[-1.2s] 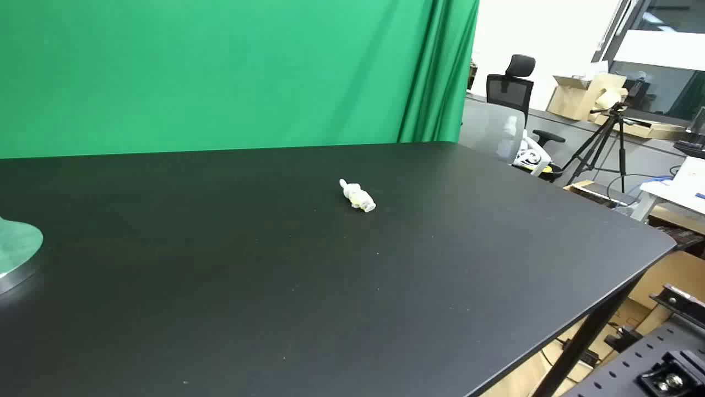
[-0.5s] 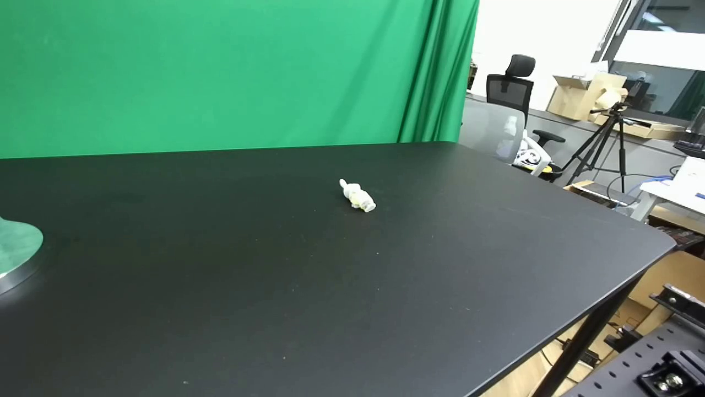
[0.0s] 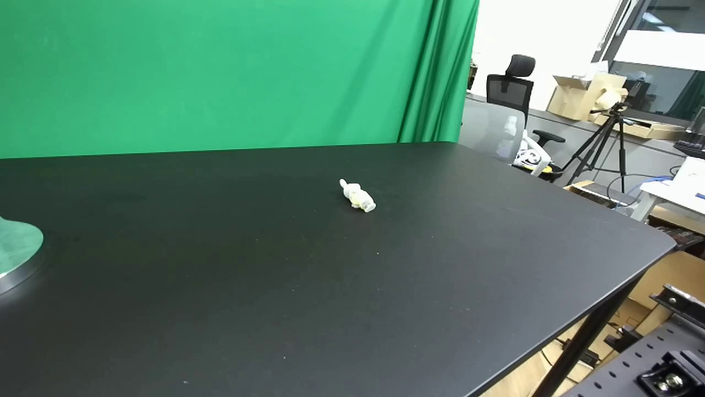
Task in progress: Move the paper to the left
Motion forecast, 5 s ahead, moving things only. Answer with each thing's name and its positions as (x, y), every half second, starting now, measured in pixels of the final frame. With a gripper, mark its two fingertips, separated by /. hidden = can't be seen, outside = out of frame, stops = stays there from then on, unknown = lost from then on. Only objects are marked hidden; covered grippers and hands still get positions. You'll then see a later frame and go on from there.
gripper: outside outside (456, 14)/(414, 2) (460, 65)/(418, 58) (416, 120)/(377, 117) (385, 143)/(346, 148) (387, 156)/(349, 164) (380, 172)/(343, 181) (377, 183)/(342, 193) (366, 191)/(349, 196) (362, 192)/(350, 196)

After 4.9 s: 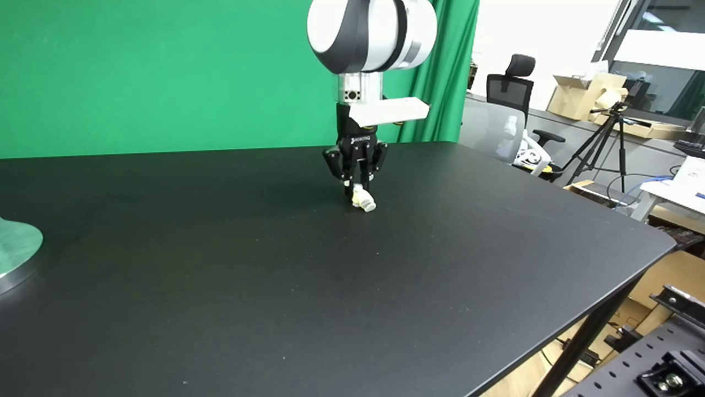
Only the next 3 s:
crumpled white paper: (360, 196) (344, 192) (343, 207) (343, 223) (344, 230) stops
gripper: (364, 192)/(351, 196) (348, 187)/(335, 191) (337, 201)/(322, 206) (349, 218)/(333, 224) (357, 202)/(320, 213) (355, 168)/(313, 182) unknown

